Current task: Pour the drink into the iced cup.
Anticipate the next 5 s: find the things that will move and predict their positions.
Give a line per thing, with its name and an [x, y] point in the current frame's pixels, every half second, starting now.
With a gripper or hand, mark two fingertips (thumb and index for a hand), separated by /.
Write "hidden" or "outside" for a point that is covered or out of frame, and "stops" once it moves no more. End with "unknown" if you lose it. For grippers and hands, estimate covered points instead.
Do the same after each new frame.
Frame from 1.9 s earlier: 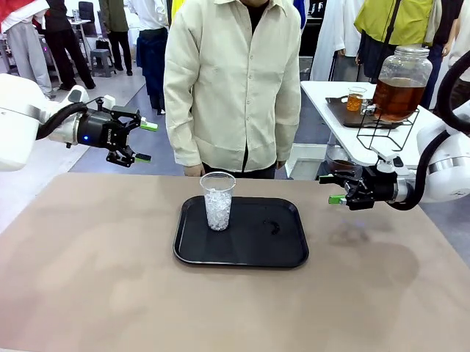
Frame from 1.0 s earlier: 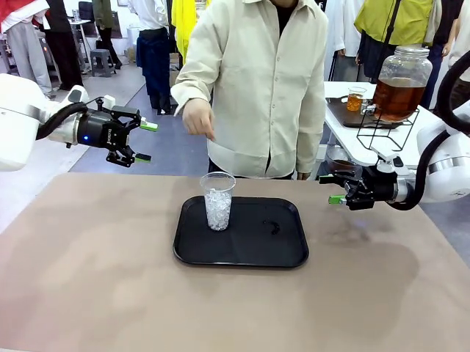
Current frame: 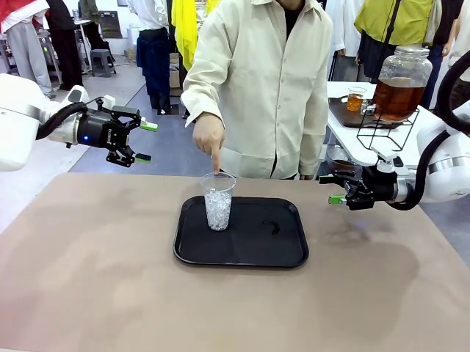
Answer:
hand on the left: [221, 149]/[217, 175] [216, 150]/[213, 172] [215, 151]/[211, 172] [217, 153]/[213, 173] [218, 155]/[214, 173] [220, 157]/[215, 174] [220, 157]/[216, 175] [221, 158]/[217, 175] [222, 161]/[217, 177] stops
robot's left gripper: [157, 130]/[151, 158] [157, 130]/[152, 157] [156, 139]/[156, 153] [155, 143]/[155, 155] [157, 158]/[162, 153] [166, 170]/[168, 153] [166, 171]/[168, 155] [167, 178]/[168, 160] [176, 198]/[179, 178] [186, 203]/[188, 183] [189, 205]/[191, 186]

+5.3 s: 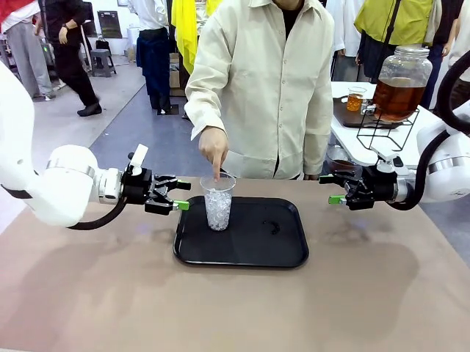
clear plastic cup with ice: [218, 202] [218, 202] [218, 202] [218, 202] [218, 202] [218, 202] [220, 201] [223, 200] [225, 180] [225, 133] [225, 137]
hand on the left: [222, 163]/[217, 180] [220, 136]/[216, 145] [208, 162]/[204, 170] [203, 179]/[198, 186] [198, 181]/[193, 188] outside outside outside outside outside [197, 177]/[191, 184]
hand on the right: [305, 180]/[310, 184] [305, 180]/[310, 185] [304, 181]/[308, 186] [300, 182]/[304, 186] [292, 181]/[296, 186] [283, 182]/[288, 186] [282, 181]/[287, 186] [281, 181]/[286, 186] [281, 182]/[286, 186] outside outside
robot's left gripper: [189, 205]/[191, 187] [197, 210]/[199, 191] [203, 211]/[205, 192] [206, 209]/[208, 191] [212, 210]/[213, 191] [218, 209]/[219, 191] [224, 210]/[224, 193] [227, 208]/[227, 196] [229, 188]/[229, 176] [231, 142]/[229, 131] [231, 145]/[229, 134]

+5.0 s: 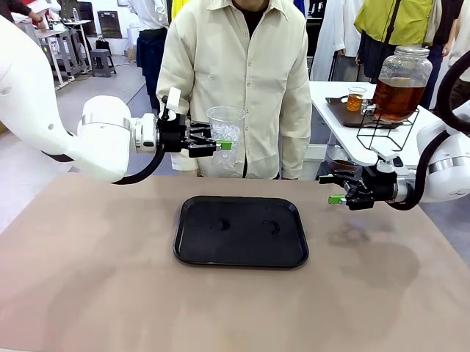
clear plastic cup with ice: [225, 137] [225, 137] [225, 137] [225, 137] [225, 137] [225, 137] [225, 137] [223, 137] [223, 138] [219, 139] [209, 143]
hand on the left: [197, 177]/[191, 184] [236, 98]/[236, 108] [247, 105]/[186, 100] [245, 115]/[210, 125] [245, 115]/[211, 125] [245, 115]/[211, 125] [245, 115]/[211, 125] [241, 115]/[209, 125] [241, 115]/[210, 124] [237, 117]/[205, 126] [227, 121]/[195, 132]
hand on the right: outside outside [292, 181]/[296, 186] [300, 178]/[304, 183] [305, 178]/[308, 182] [302, 179]/[306, 183] [300, 177]/[303, 181] [298, 178]/[302, 182] [299, 178]/[303, 182] [298, 178]/[302, 182] [293, 178]/[296, 181]
robot's left gripper: [231, 145]/[229, 134] [231, 145]/[229, 134] [231, 145]/[229, 134] [231, 145]/[229, 134] [231, 145]/[229, 134] [231, 145]/[229, 134] [231, 146]/[229, 134] [223, 148]/[221, 132] [202, 158]/[201, 142] [170, 173]/[174, 155] [155, 181]/[160, 162]

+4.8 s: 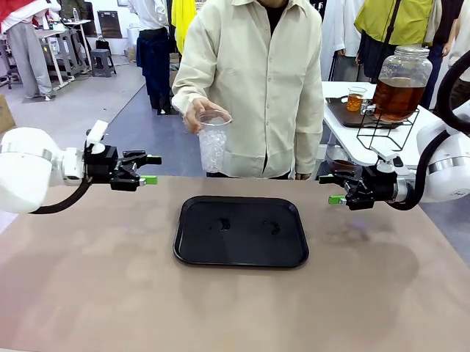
clear plastic cup with ice: [213, 141] [204, 146] [249, 144] [318, 124] [340, 122] [342, 125] [352, 122] stops
hand on the left: [231, 120]/[198, 128] [221, 124]/[190, 136] [260, 122]/[253, 134] [333, 101]/[333, 114] [360, 87]/[366, 95] [370, 79]/[375, 88] [371, 78]/[372, 87] [370, 89]/[372, 94] [373, 91]/[376, 96] [375, 91]/[377, 98] [377, 91]/[378, 99]
hand on the right: [297, 179]/[300, 183] [286, 177]/[290, 179] [285, 158]/[291, 166] [316, 121]/[326, 131] [334, 120]/[350, 112] [336, 124]/[347, 114] [349, 119]/[358, 110] [348, 121]/[359, 114] stops

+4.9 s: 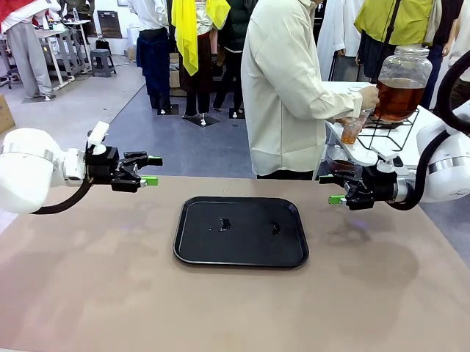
clear plastic cup with ice: [354, 125] [354, 125] [354, 125] [354, 125] [354, 125] [354, 125] [350, 125] [336, 127] [350, 112] [366, 102] [365, 105]
hand on the left: [377, 91]/[378, 99] [377, 91]/[378, 99] [377, 91]/[378, 99] [377, 91]/[378, 99] [374, 92]/[376, 99] [368, 93]/[371, 98] [373, 92]/[375, 100] [369, 104]/[371, 111] [335, 147]/[333, 155] [305, 180]/[300, 187] [300, 180]/[294, 188]
hand on the right: [348, 122]/[360, 115] [348, 122]/[360, 115] [348, 122]/[360, 115] [348, 122]/[360, 115] [349, 122]/[360, 115] [350, 122]/[360, 115] [345, 121]/[360, 119] [332, 119]/[345, 131] [344, 107]/[357, 101] [359, 101]/[370, 91] [354, 106]/[363, 97]

